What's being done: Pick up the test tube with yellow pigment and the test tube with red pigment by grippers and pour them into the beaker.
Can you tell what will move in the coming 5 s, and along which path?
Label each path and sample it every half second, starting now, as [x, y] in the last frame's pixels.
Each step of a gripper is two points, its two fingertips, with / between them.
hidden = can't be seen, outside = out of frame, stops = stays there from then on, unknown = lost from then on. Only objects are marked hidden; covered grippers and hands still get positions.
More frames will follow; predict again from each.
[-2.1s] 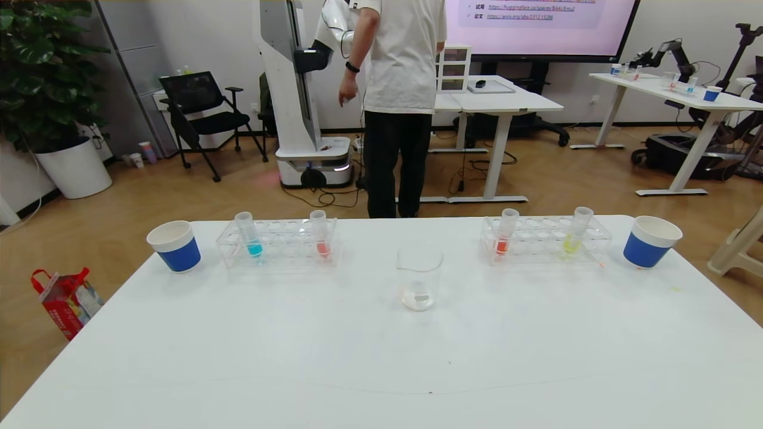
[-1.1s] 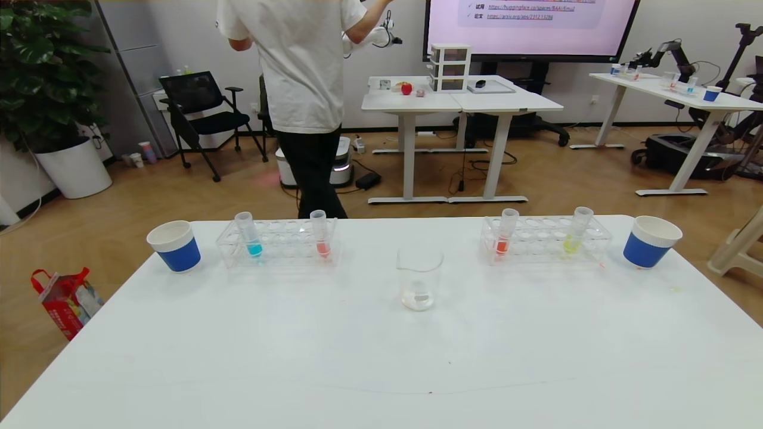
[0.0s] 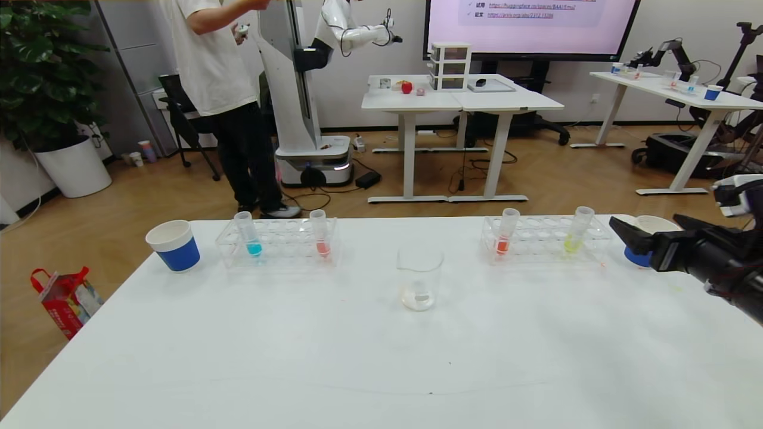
test tube with yellow pigment: [577, 232] [577, 232] [577, 232] [577, 232] [577, 232] [581, 230] [594, 210] [591, 197] [557, 184] [509, 178] [483, 184]
robot's right gripper: [620, 214]/[680, 214] [589, 224]/[638, 222] [573, 227]/[617, 224] [564, 216]/[607, 213] [567, 210]/[599, 207] [579, 209]/[590, 208] [587, 191]/[599, 190] [594, 175]/[608, 172] [552, 162]/[566, 158] [496, 157]/[509, 149] [457, 172]/[469, 160]

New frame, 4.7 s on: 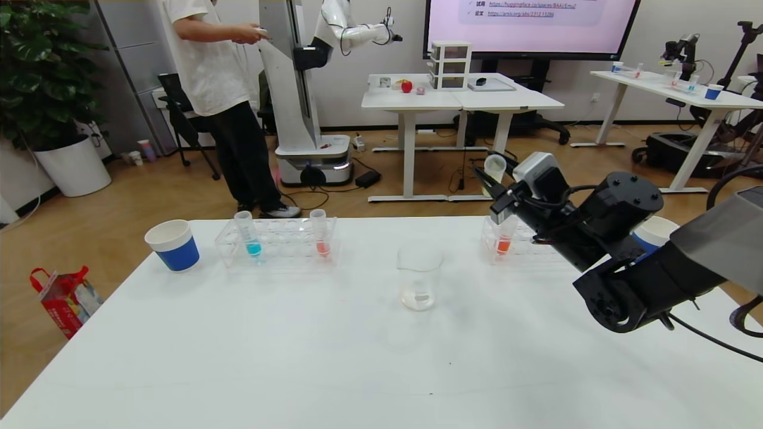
test tube with yellow pigment: [491, 178] [475, 190] [460, 202] [446, 212] [443, 211] [441, 210] [439, 210] [437, 209] [450, 200] [471, 188] [500, 185]
robot's right gripper: [476, 161]/[489, 151] [443, 181]/[454, 169] [434, 199]/[442, 185] [426, 210]/[432, 196] [422, 213]/[427, 201] [422, 209]/[425, 198] [421, 211]/[424, 200] [418, 212]/[420, 202] [417, 212]/[419, 201] [440, 176]/[450, 163] [487, 157]/[502, 150]

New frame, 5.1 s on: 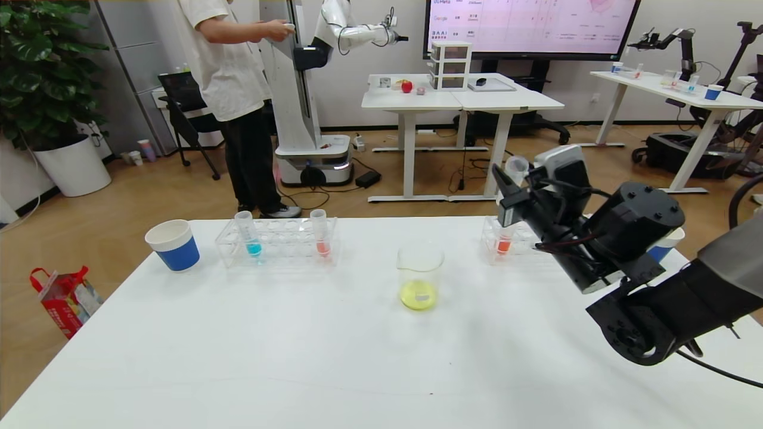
test tube with yellow pigment: [511, 188] [578, 207] [627, 207] [667, 197] [676, 203] [665, 215] [662, 236] stops
robot's right gripper: [502, 161]/[517, 156] [574, 171]/[590, 170] [657, 154]/[673, 154] [691, 152]/[708, 154] [672, 178]/[687, 180] [660, 191]/[675, 192] [637, 198]/[687, 203] [617, 175]/[671, 177] [577, 152]/[635, 149] [671, 113]/[747, 110] outside

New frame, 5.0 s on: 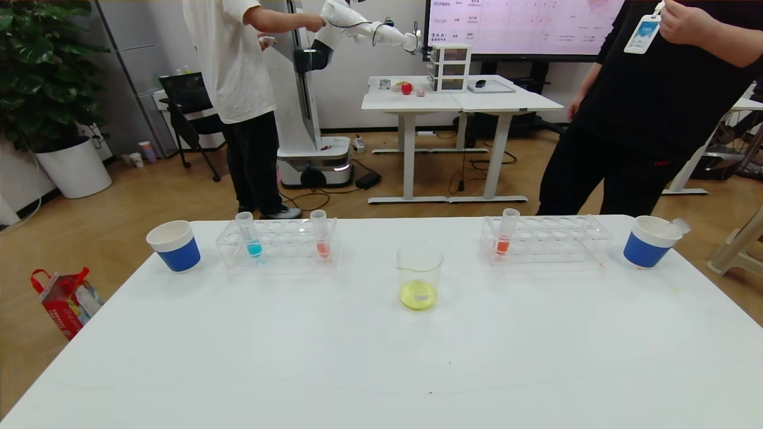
robot's left gripper: outside outside outside outside outside outside outside outside outside outside/[93, 277] [110, 241]/[184, 242]

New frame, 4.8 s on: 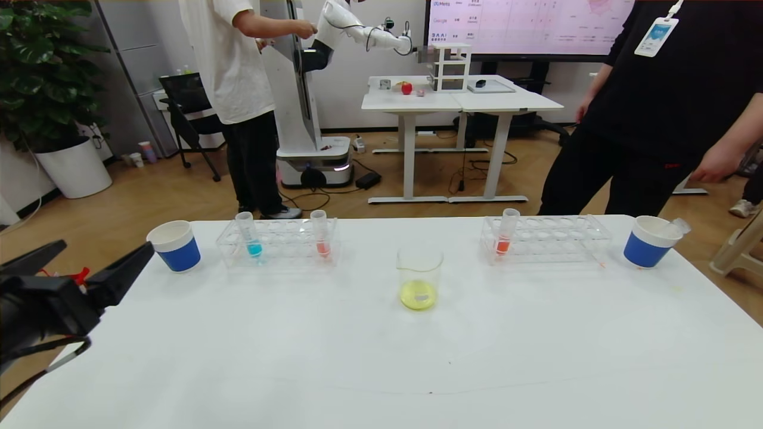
test tube with red pigment: [321, 236] [321, 236] [321, 236] [321, 236] [321, 236] [321, 236] [321, 236] [320, 234] [318, 224] [325, 199] [362, 187]
robot's left gripper: [73, 249]/[155, 250] [149, 241]/[215, 241] [190, 251]/[248, 249] [252, 237]/[307, 236] [285, 234]/[337, 234] [297, 226]/[345, 226] [295, 226]/[342, 225] [313, 226]/[325, 225] [311, 213]/[324, 214] [311, 185]/[325, 186] [364, 173]/[377, 180]

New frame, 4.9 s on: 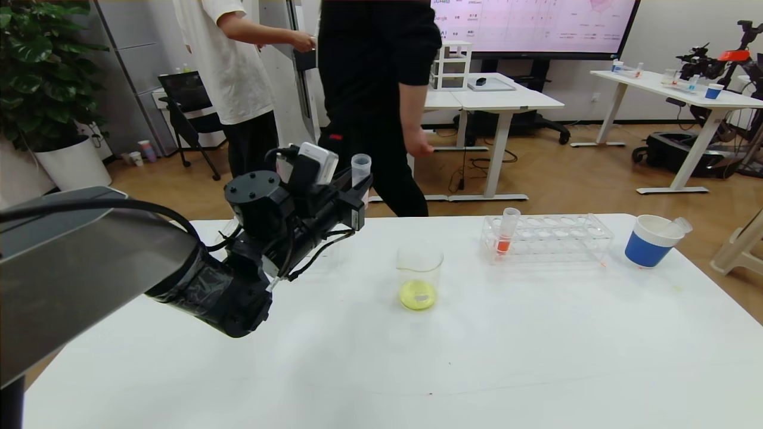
test tube with red pigment: [359, 185] [380, 199] [398, 212] [398, 212] [397, 212] [401, 219] [407, 218] [403, 212] [401, 211] [399, 210] [406, 210]
robot's left gripper: [358, 172]/[371, 178] [394, 191]/[405, 203] [414, 201]/[423, 217] [417, 200]/[424, 216] [409, 207]/[414, 222] [412, 216]/[415, 229] [416, 217]/[418, 230] [416, 209]/[418, 221] stops

